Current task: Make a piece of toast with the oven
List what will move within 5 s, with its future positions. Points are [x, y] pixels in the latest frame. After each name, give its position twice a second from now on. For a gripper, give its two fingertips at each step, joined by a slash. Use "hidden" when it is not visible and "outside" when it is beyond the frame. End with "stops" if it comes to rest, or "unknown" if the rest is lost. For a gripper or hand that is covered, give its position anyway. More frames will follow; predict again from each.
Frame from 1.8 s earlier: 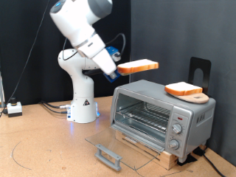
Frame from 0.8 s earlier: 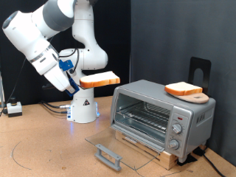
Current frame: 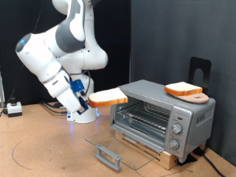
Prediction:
slice of bread: [108, 97] [117, 111] [124, 112] [130, 115] [140, 113] [136, 118] [133, 119] [136, 116] [140, 112] stops
black spatula with blue grip block: [83, 105] [93, 119] [102, 120] [108, 122] [119, 118] [116, 119] [111, 120] [114, 117] [122, 113] [122, 113] [119, 113]
gripper: [81, 109]/[80, 104] [91, 124]/[89, 118] [101, 125]/[98, 120] [108, 126]/[103, 122] [122, 122]/[116, 119] [119, 123]/[112, 119] [113, 124]/[107, 120] [116, 122]/[110, 118] [126, 116]/[119, 112] [125, 117]/[119, 113] [122, 117]/[116, 113]

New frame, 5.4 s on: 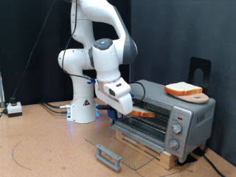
slice of bread: [139, 111] [144, 110] [149, 109] [148, 112] stops
black spatula with blue grip block: [116, 112] [121, 112] [126, 111] [120, 114] [103, 117] [105, 109] [107, 100] [111, 90] [123, 80] [135, 72] [140, 71]
gripper: [118, 116]/[112, 112] [119, 115]/[113, 111] [129, 114]/[123, 110] [123, 118]/[118, 114] [104, 121]/[99, 116] [103, 117]/[99, 112] [107, 103]/[103, 100] [107, 93]/[103, 89] [128, 81]/[121, 80] [139, 72]/[130, 71] [145, 69]/[137, 68]

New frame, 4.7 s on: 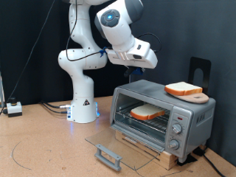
black spatula with blue grip block: [138, 69] [142, 72] [144, 76] [144, 80] stops
gripper: [141, 71]/[133, 69] [147, 69]/[139, 68] [148, 78]/[140, 76] [151, 81]/[139, 78] [155, 66]/[140, 66] [148, 67]/[133, 66] [135, 73]/[123, 72] [118, 77]/[108, 76] [102, 80]/[93, 78] [103, 78]/[93, 80] [100, 79]/[89, 83]

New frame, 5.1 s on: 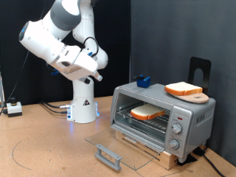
gripper: [99, 81]/[89, 82] [90, 88]/[83, 82] [93, 87]/[89, 75] [92, 89]/[92, 73] [88, 103]/[93, 85] [89, 100]/[95, 81] [84, 104]/[91, 85] [79, 113]/[87, 94] [69, 127]/[77, 107] [66, 135]/[73, 115] [76, 138]/[82, 118]

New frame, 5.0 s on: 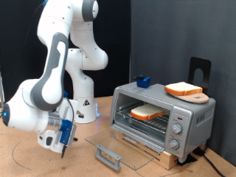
glass oven door with handle: [123, 147] [123, 147] [123, 145] [124, 138] [126, 133] [128, 129] [133, 122] [139, 117] [141, 117] stops
gripper: [76, 138]/[82, 118] [85, 144]/[92, 126] [92, 141]/[97, 122] [97, 127]/[99, 108] [100, 121]/[102, 102] [100, 114]/[100, 94] [105, 101]/[103, 82] [114, 93]/[111, 75] [118, 93]/[117, 76] [106, 97]/[108, 78] [103, 96]/[104, 78]

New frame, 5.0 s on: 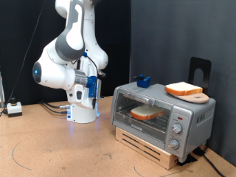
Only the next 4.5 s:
gripper: [103, 96]/[104, 78] [106, 102]/[107, 82] [107, 108]/[108, 88] [115, 120]/[115, 98] [118, 123]/[120, 101] [126, 133]/[126, 110] [133, 140]/[133, 117] [132, 140]/[130, 116] [135, 154]/[132, 130] [143, 158]/[140, 135]

